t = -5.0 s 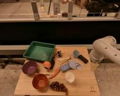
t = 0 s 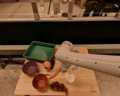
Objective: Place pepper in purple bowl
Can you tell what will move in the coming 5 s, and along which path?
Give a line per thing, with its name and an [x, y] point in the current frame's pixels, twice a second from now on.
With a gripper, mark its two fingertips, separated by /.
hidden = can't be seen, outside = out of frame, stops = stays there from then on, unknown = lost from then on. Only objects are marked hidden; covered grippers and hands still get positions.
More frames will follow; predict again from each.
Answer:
white plastic jar: [70, 78] [70, 78] [70, 78] [70, 78] [70, 78] [70, 78] [70, 78] [70, 78] [69, 78] [65, 77] [61, 75]
robot's right gripper: [71, 72]/[62, 60] [69, 72]/[61, 60] [69, 72]/[61, 61] [69, 72]/[62, 61] [69, 72]/[62, 61] [69, 73]/[62, 61] [69, 72]/[62, 60] [66, 70]/[60, 59] [66, 70]/[59, 60] [64, 71]/[57, 61] [63, 70]/[55, 61]

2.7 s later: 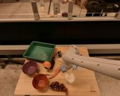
white plastic jar: [70, 78] [70, 78] [70, 78] [67, 77] [63, 76] [62, 75] [65, 76] [66, 77] stops
robot's right gripper: [69, 73]/[62, 61] [69, 71]/[62, 60] [66, 70]/[59, 60] [66, 70]/[59, 60] [62, 71]/[55, 61] [63, 70]/[55, 60] [70, 69]/[63, 59] [68, 68]/[61, 58] [62, 71]/[55, 61] [62, 74]/[54, 64] [59, 72]/[55, 68]

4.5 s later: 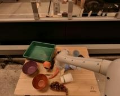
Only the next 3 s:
red chili pepper: [55, 74] [54, 74] [53, 73] [54, 72] [55, 69] [56, 61] [55, 58]
robot's right gripper: [62, 74]/[54, 64] [59, 72]/[55, 68] [57, 70]/[57, 70] [59, 70]/[58, 68] [61, 66]/[59, 64] [61, 59]/[59, 56] [57, 54]/[55, 52]

